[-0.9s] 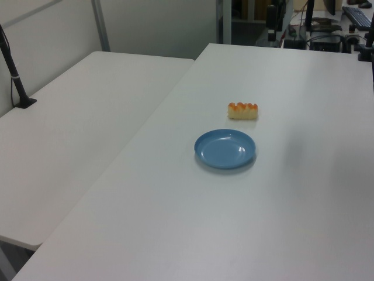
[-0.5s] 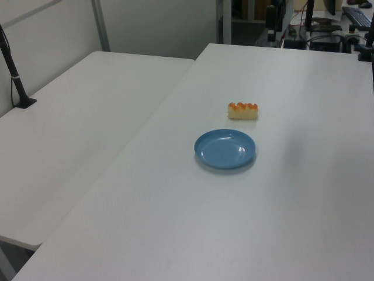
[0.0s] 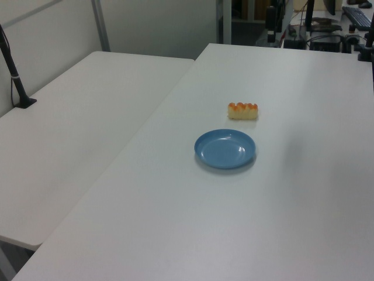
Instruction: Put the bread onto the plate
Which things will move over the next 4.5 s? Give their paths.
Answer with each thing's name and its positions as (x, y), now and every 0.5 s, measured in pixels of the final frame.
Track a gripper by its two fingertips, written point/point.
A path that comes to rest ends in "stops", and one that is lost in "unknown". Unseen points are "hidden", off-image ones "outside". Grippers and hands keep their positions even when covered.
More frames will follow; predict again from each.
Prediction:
yellow bread with orange crust: (243, 111) (243, 111) (243, 111) (243, 111) (243, 111) (236, 105) (229, 118) (227, 144) stops
black robot gripper: (271, 41)/(278, 32) (260, 49)/(267, 39) (248, 64)/(256, 53) (242, 94)/(247, 81) (244, 113)/(246, 105) (239, 111)/(240, 105) (231, 124)/(233, 117) (227, 145)/(230, 132) (236, 120)/(242, 102) (263, 61)/(273, 47)

